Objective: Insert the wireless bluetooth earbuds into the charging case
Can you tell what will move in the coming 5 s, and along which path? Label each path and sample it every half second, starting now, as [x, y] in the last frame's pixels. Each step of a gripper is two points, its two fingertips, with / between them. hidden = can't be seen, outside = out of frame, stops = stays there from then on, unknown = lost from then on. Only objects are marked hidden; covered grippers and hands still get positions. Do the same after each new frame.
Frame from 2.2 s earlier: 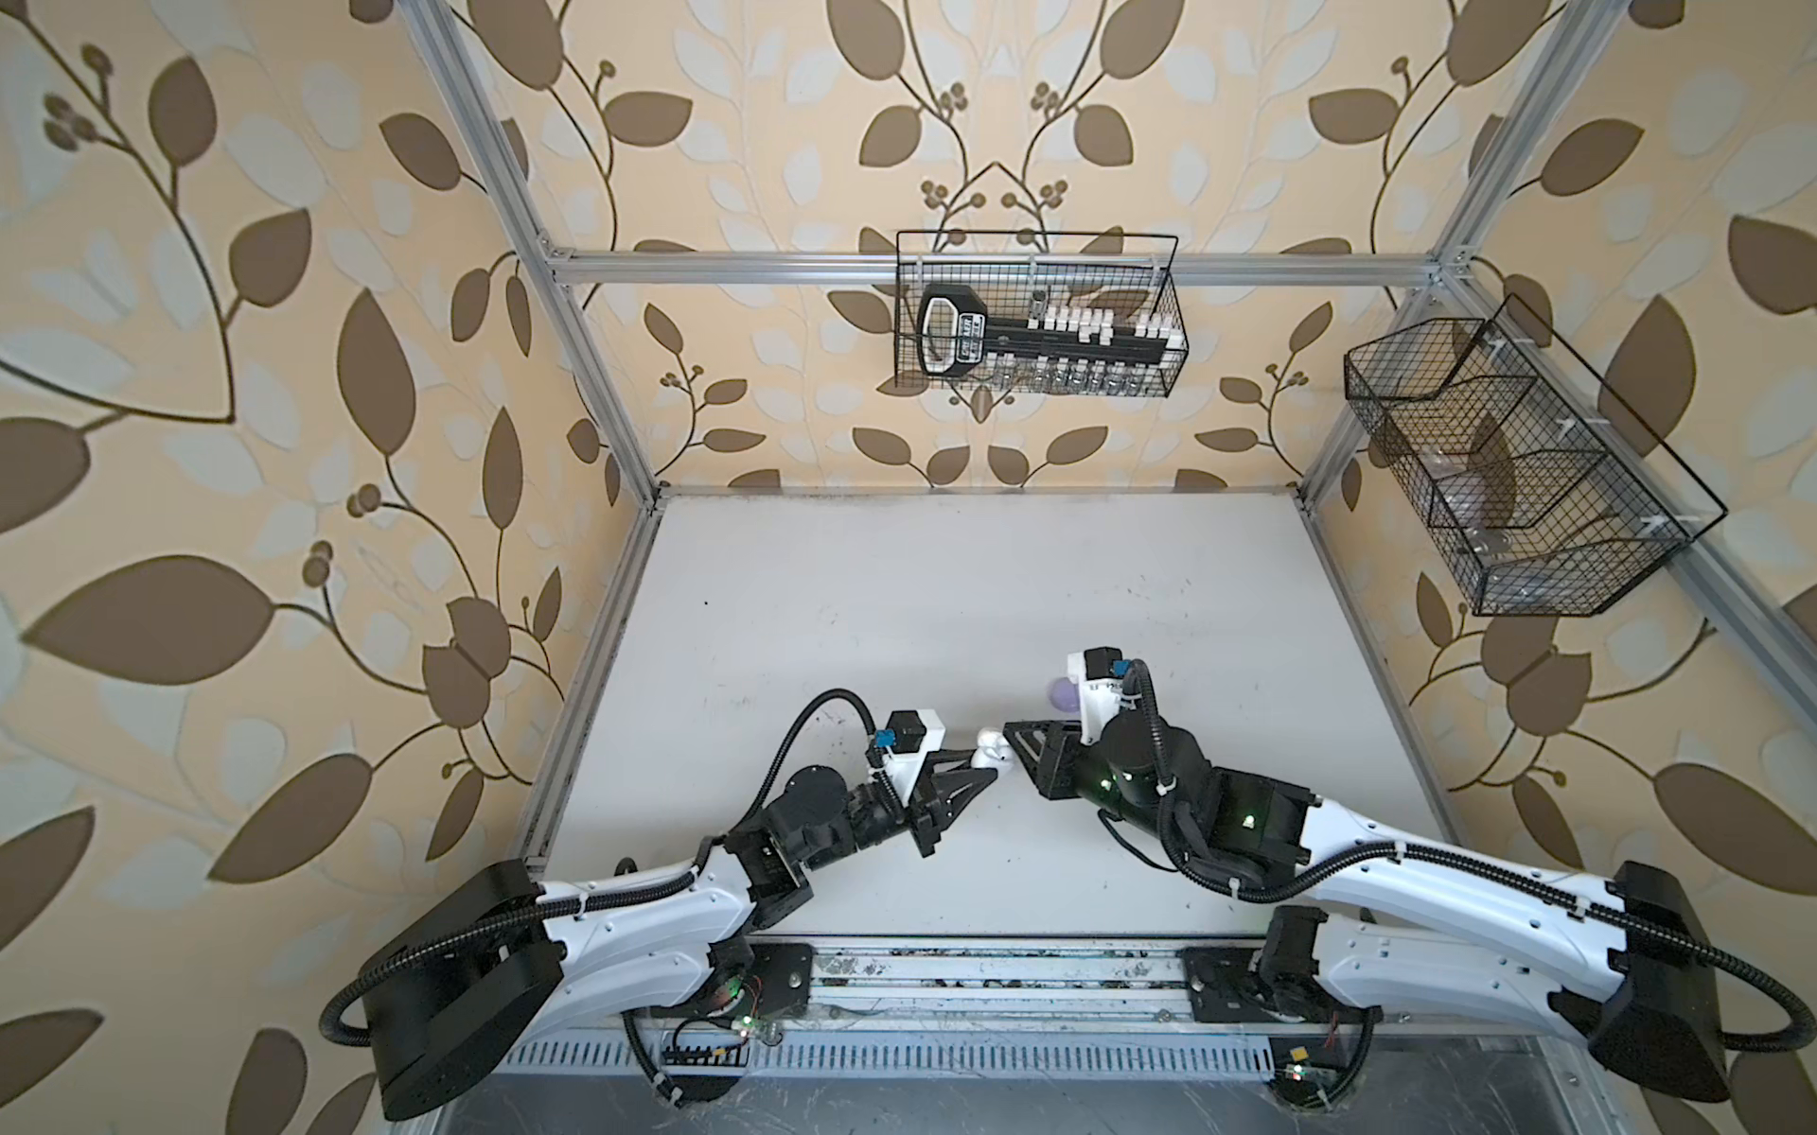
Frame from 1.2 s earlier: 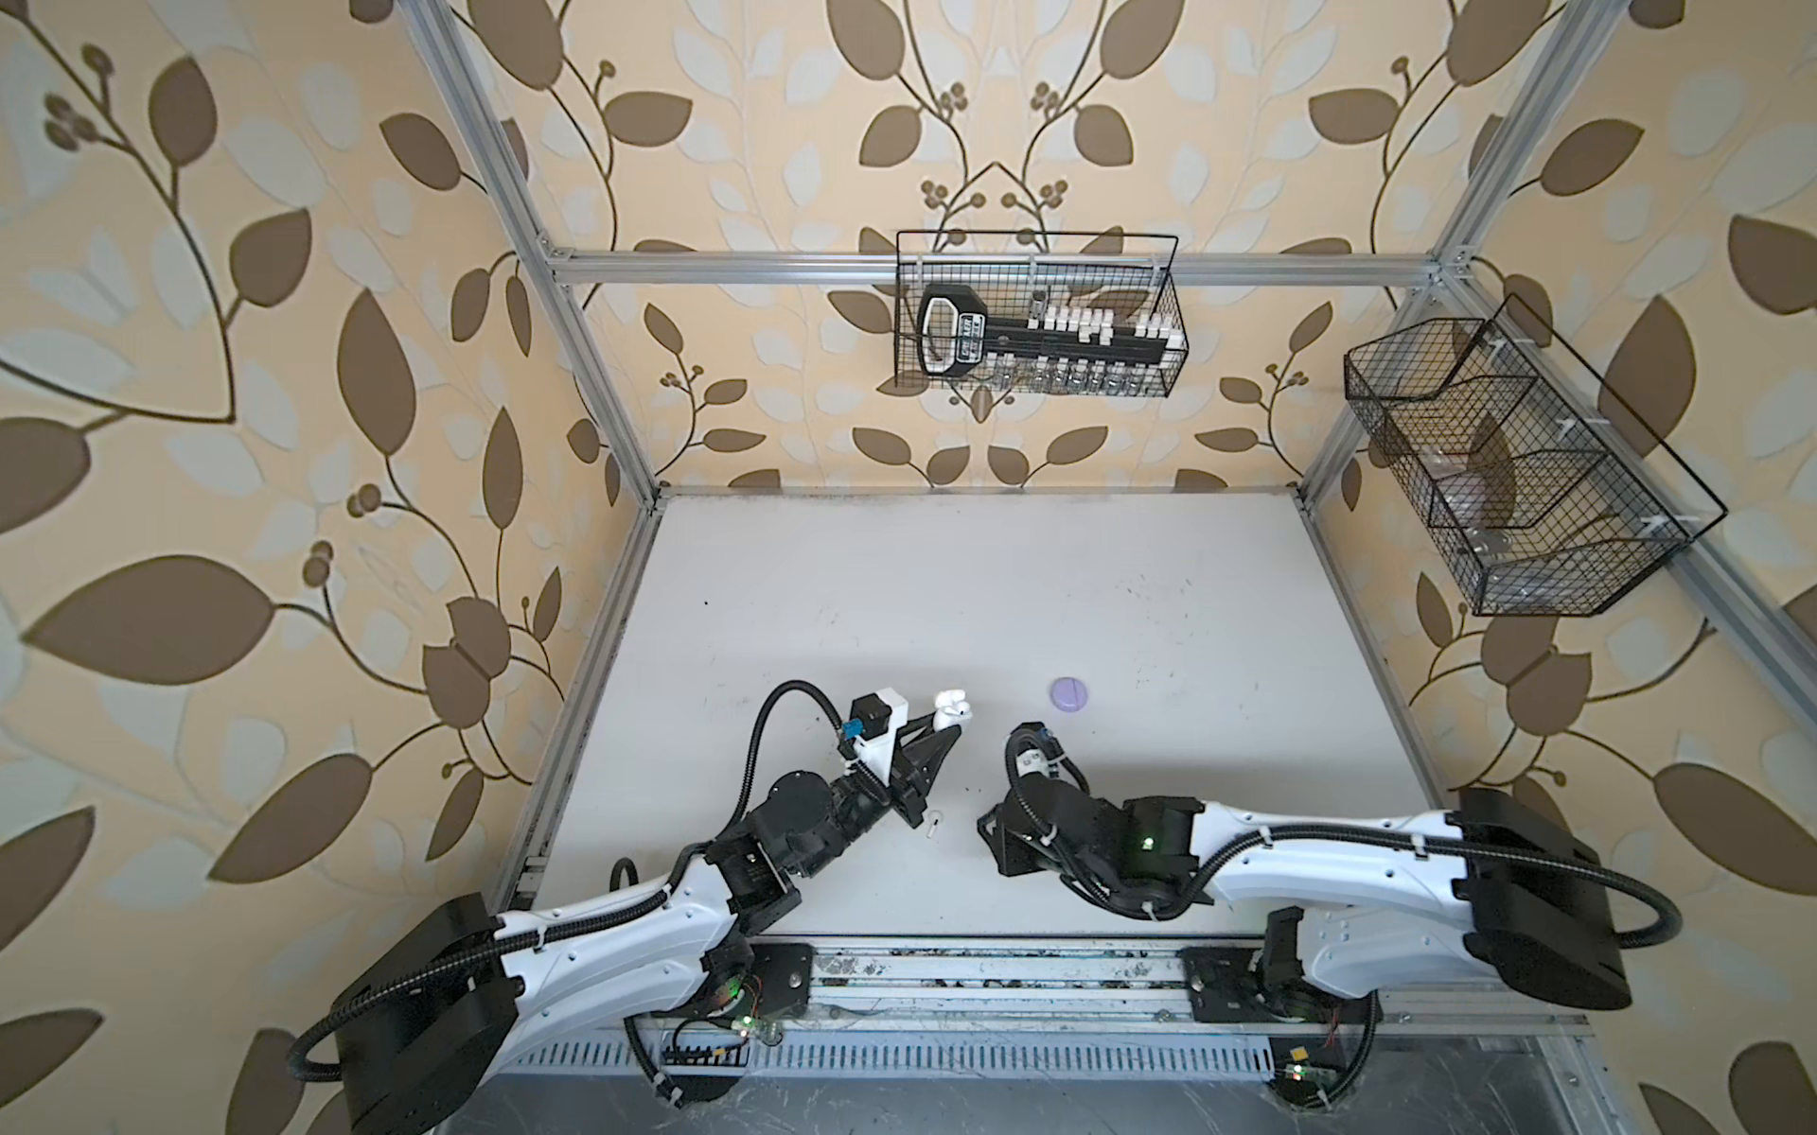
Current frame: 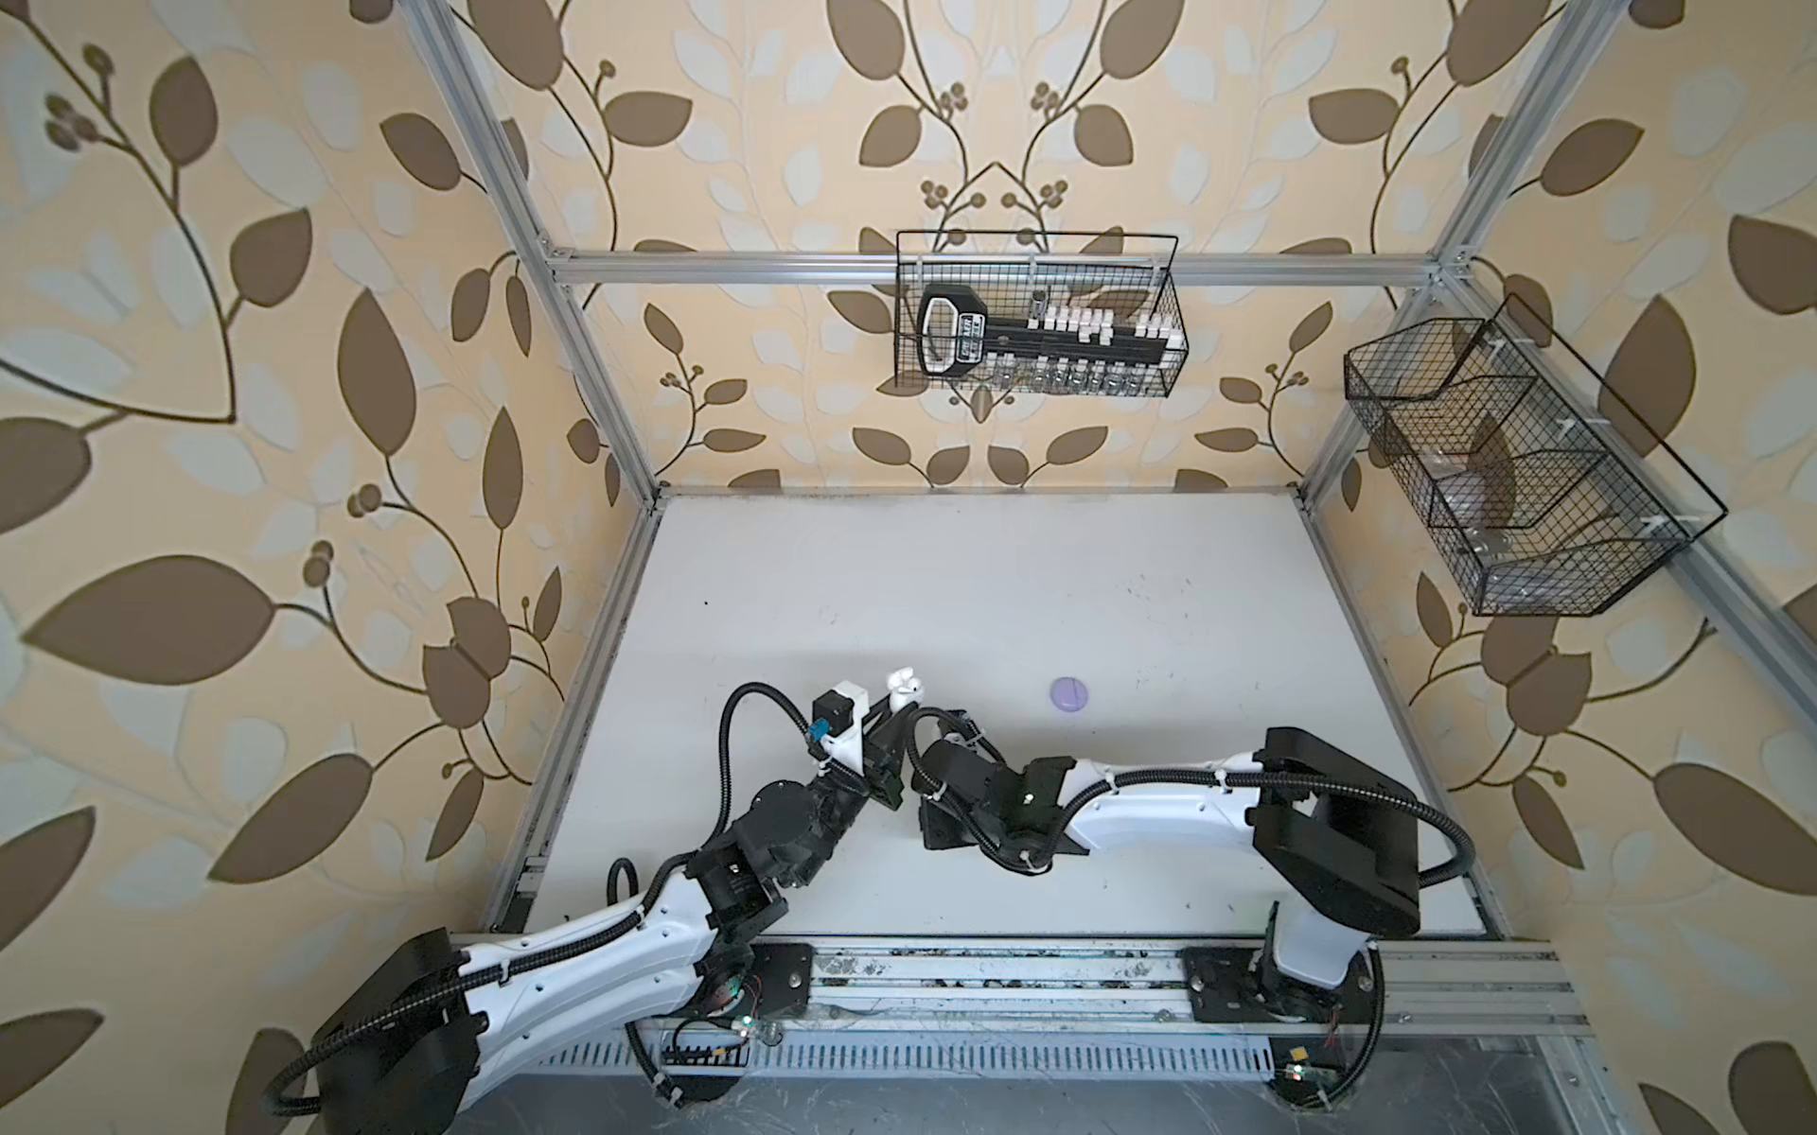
white round charging case: [903, 690] [894, 687] [873, 683] [863, 683] [865, 686] stops
left gripper: [889, 695]/[920, 707] [880, 695]/[909, 704] [860, 691]/[889, 698] [852, 691]/[880, 697] [854, 694]/[882, 700] stops
right gripper: [923, 834]/[937, 823] [918, 838]/[935, 827] [911, 838]/[930, 827] [914, 843]/[934, 831] [928, 855]/[948, 844] [954, 863]/[971, 851] [976, 869]/[990, 858] [982, 874]/[996, 863] [980, 868]/[994, 859] [970, 869]/[986, 861] [963, 871]/[980, 863]

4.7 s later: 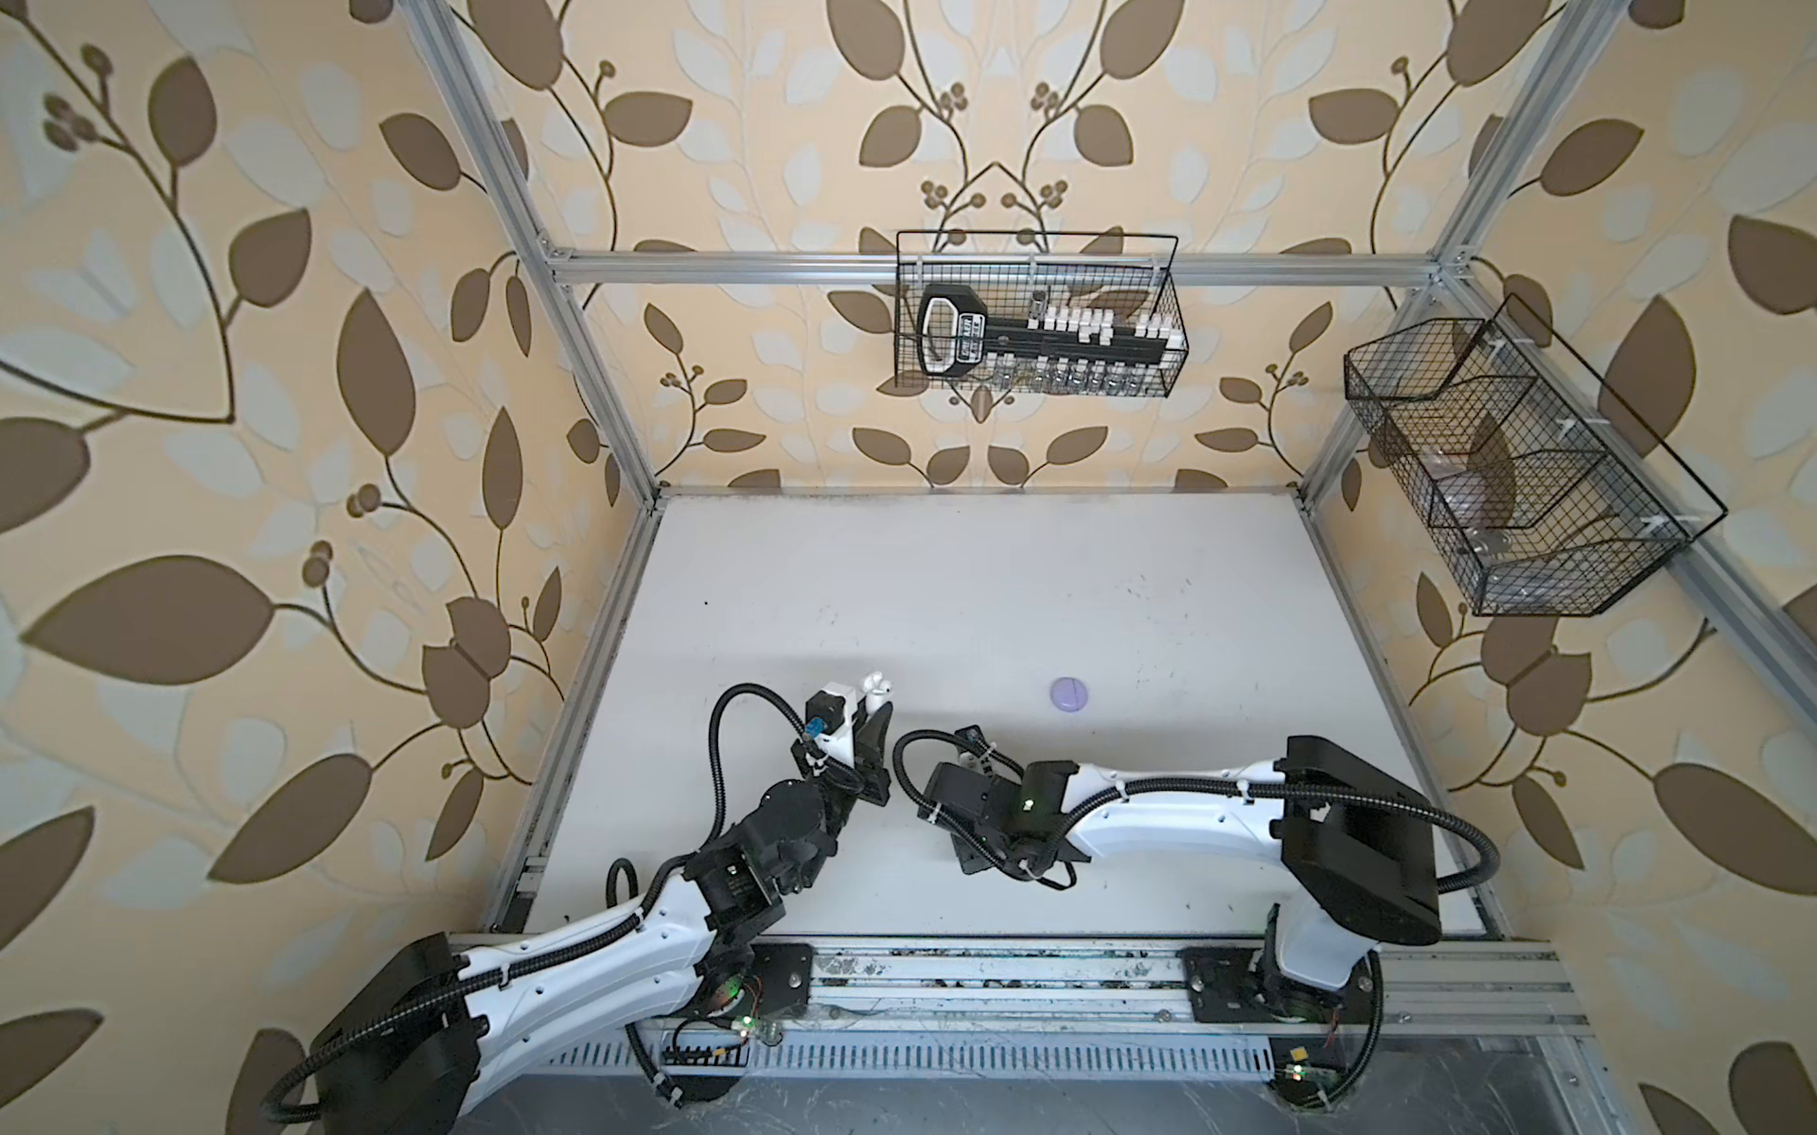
white round charging case: [875, 692] [875, 692] [875, 692] [875, 692] [875, 692] [875, 692] [881, 695] [914, 707] [961, 735] [991, 755] [1001, 760]
left gripper: [863, 698]/[891, 707] [863, 698]/[891, 707] [863, 698]/[891, 706] [860, 698]/[889, 704] [860, 698]/[889, 704] [860, 698]/[889, 704] [869, 700]/[898, 707] [900, 712]/[928, 724] [948, 737]/[972, 755] [979, 755]/[999, 776] [991, 759]/[1009, 782]
right gripper: [965, 871]/[982, 863] [962, 871]/[979, 863] [960, 870]/[977, 862] [966, 865]/[980, 857] [968, 865]/[979, 860] [968, 865]/[977, 860] [972, 861]/[980, 855] [991, 837]/[999, 831] [1010, 788]/[1016, 779] [1012, 748]/[1018, 739] [1012, 751]/[1018, 742]

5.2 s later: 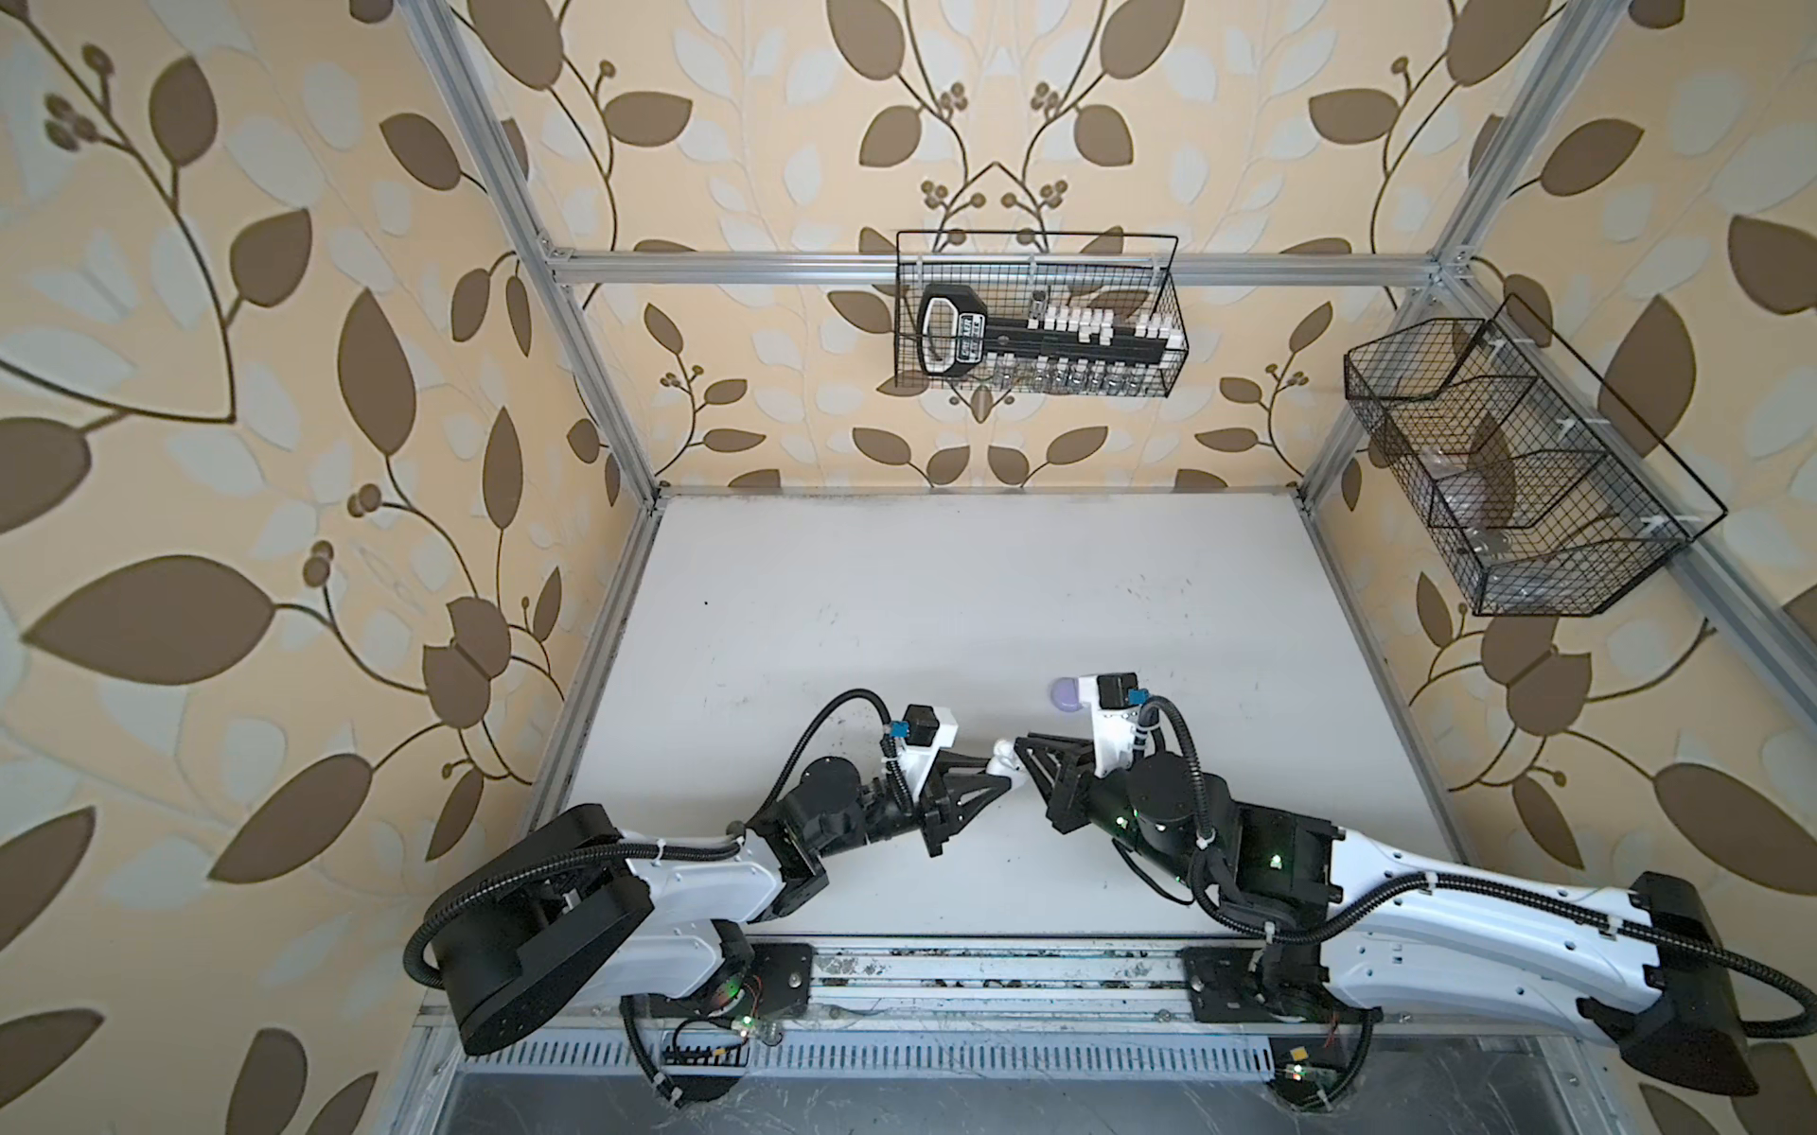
white round charging case: [1002, 760] [1002, 760] [1005, 763] [1004, 763] [1003, 763] [1010, 769] [1022, 778] [1042, 812] stops
white earbud: [1011, 743] [1008, 741] [999, 743] [999, 749] [999, 755] [1007, 764] [1020, 775] [1039, 809] [1036, 809] [1033, 812] hidden
left gripper: [994, 758]/[1011, 780] [994, 758]/[1011, 780] [994, 760]/[1014, 783] [992, 762]/[1012, 784] [991, 763]/[1011, 786] [998, 767]/[1016, 792] [1011, 773]/[1023, 801] [1031, 803]/[1042, 831] stops
right gripper: [1014, 746]/[1019, 738] [1008, 738]/[1014, 729] [1002, 741]/[1008, 732] [1000, 747]/[1006, 738] [997, 752]/[1003, 744] [1018, 736]/[1024, 727] [1055, 704]/[1060, 696] [1019, 712]/[1022, 704] [999, 749]/[1002, 741] [999, 777]/[1002, 769] [1003, 786]/[1006, 778]

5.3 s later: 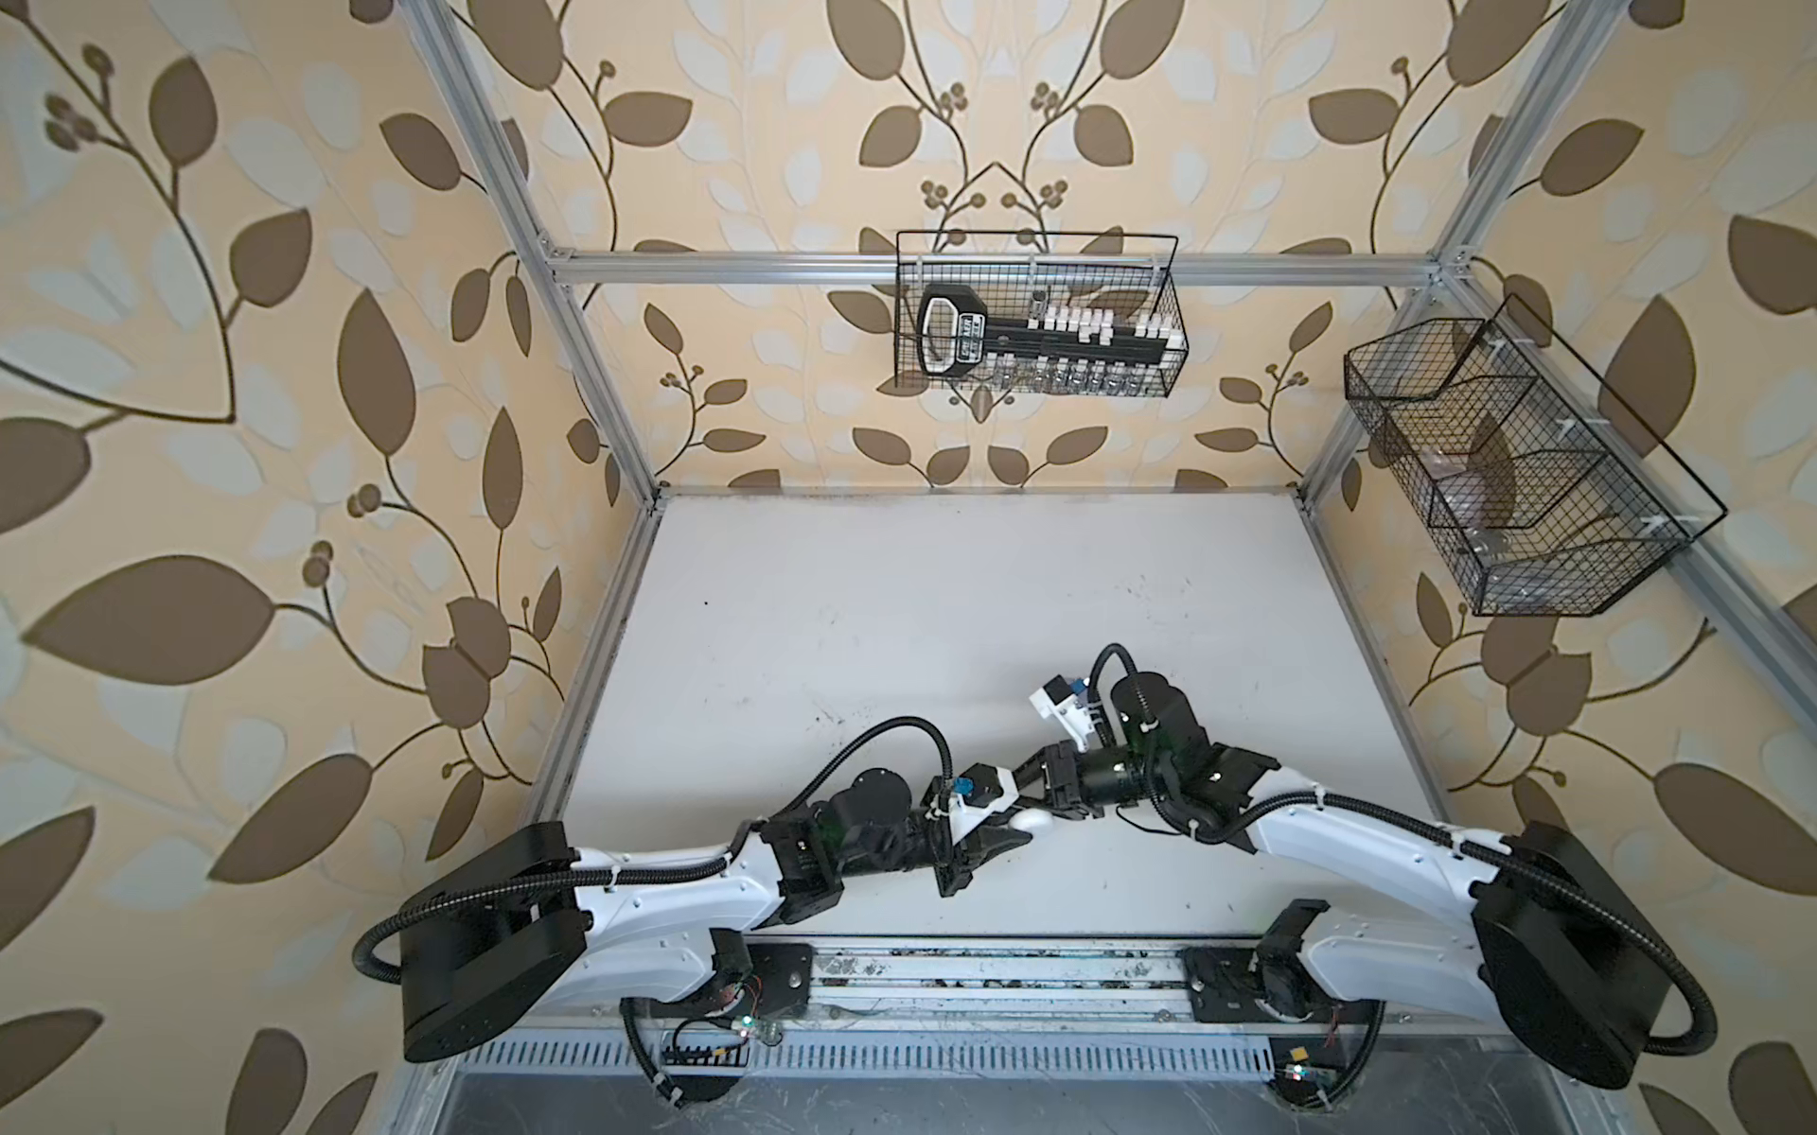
white round charging case: [1031, 814] [1019, 771] [1007, 724] stops
left gripper: [1022, 809]/[1033, 837] [1011, 765]/[1025, 789] [999, 719]/[1015, 737] [999, 709]/[1019, 726] [996, 709]/[1016, 727] [991, 704]/[1012, 726] [911, 671]/[958, 681] [784, 657]/[860, 655] [725, 665]/[808, 659] [711, 668]/[792, 662] [712, 655]/[791, 651]
right gripper: [1005, 792]/[1008, 783] [1044, 778]/[1048, 770] [1085, 763]/[1090, 755] [1099, 758]/[1105, 750] [1102, 760]/[1108, 751] [1105, 759]/[1113, 748] [1141, 718]/[1162, 710] [1198, 672]/[1250, 679] [1211, 672]/[1283, 682] [1207, 681]/[1286, 687] [1207, 665]/[1288, 669]

